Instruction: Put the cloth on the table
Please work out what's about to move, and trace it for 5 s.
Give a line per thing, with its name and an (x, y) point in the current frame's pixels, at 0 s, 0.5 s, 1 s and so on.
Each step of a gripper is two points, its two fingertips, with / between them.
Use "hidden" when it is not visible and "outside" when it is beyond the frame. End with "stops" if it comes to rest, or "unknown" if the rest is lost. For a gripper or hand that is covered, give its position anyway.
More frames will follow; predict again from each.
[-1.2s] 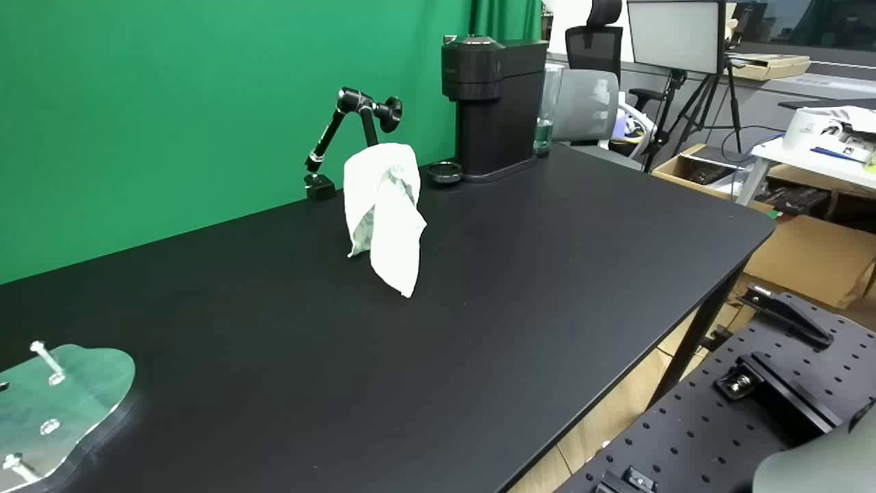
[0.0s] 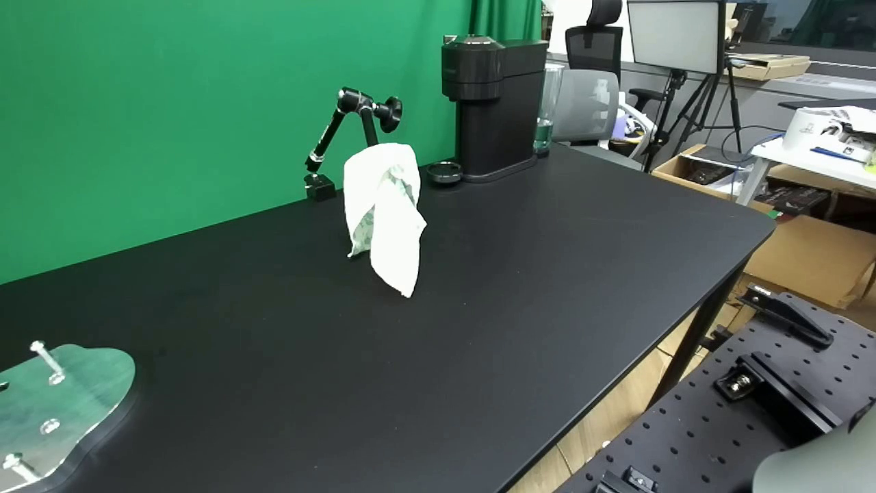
white cloth: (385, 212) (385, 212) (385, 212) (385, 212) (385, 212) (385, 213) (385, 215) (382, 213) (384, 214) (409, 230) (442, 251)
black robot gripper: outside outside (412, 110)/(457, 82) (408, 126)/(452, 99) (390, 143)/(440, 115) (392, 161)/(441, 133) (401, 172)/(431, 153) (406, 167)/(416, 162) (406, 165)/(412, 162) (435, 176)/(444, 172) (475, 192)/(489, 186)

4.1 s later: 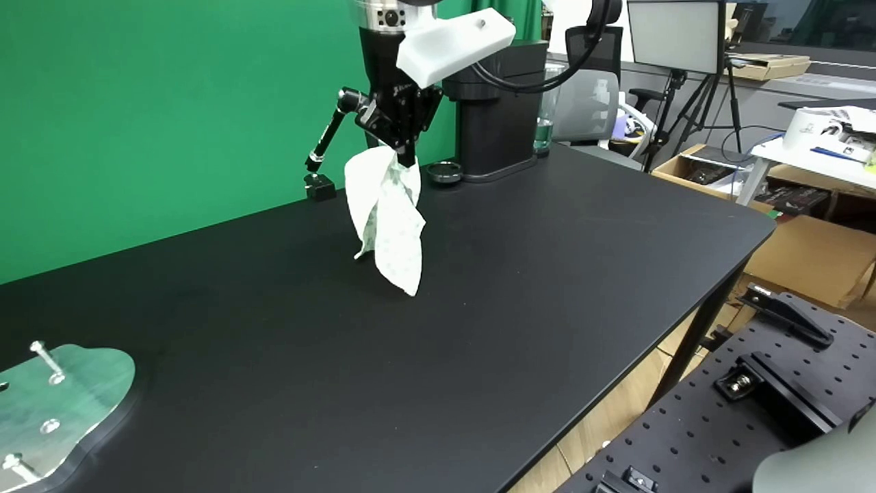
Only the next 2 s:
white cloth: (385, 215) (418, 236) (451, 256) (474, 271) (475, 273)
black robot gripper: (405, 164)/(412, 162) (446, 180)/(456, 175) (486, 196)/(500, 189) (509, 205)/(534, 192) (498, 201)/(543, 174)

